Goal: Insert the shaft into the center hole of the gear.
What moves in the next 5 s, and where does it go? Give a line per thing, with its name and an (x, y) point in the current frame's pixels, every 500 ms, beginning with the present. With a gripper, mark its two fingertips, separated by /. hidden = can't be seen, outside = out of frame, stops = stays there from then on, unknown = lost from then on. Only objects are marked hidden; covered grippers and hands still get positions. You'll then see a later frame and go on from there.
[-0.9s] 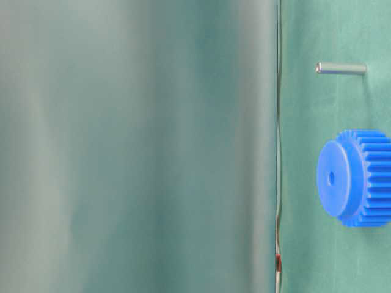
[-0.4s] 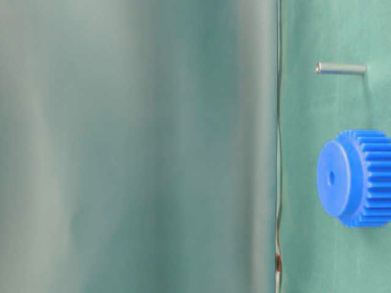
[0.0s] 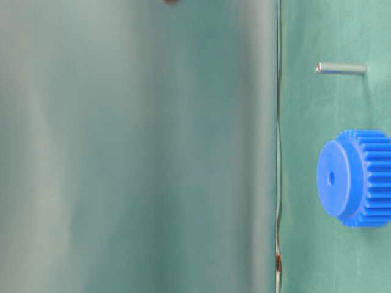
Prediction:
silver metal shaft: (341, 68) (341, 68) (341, 68) (341, 68) (343, 69) (305, 85) (287, 141) (304, 174) (312, 178) (321, 176) (337, 175)
black gripper: outside (289, 58)/(271, 58) (330, 73)/(308, 70) (331, 74)/(318, 73) (332, 76)/(326, 75) (292, 90)/(285, 89) (273, 145)/(268, 144) (291, 180)/(285, 178) (300, 184)/(294, 182) (308, 183)/(302, 181) (321, 183)/(315, 181)

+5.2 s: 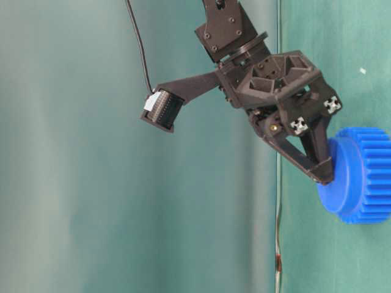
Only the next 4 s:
black gripper: (327, 183)/(321, 181) (312, 187)/(294, 176) (255, 170)/(244, 162) (204, 123)/(197, 118) (181, 68)/(176, 64) (158, 12)/(154, 11) (155, 3)/(151, 2) stops

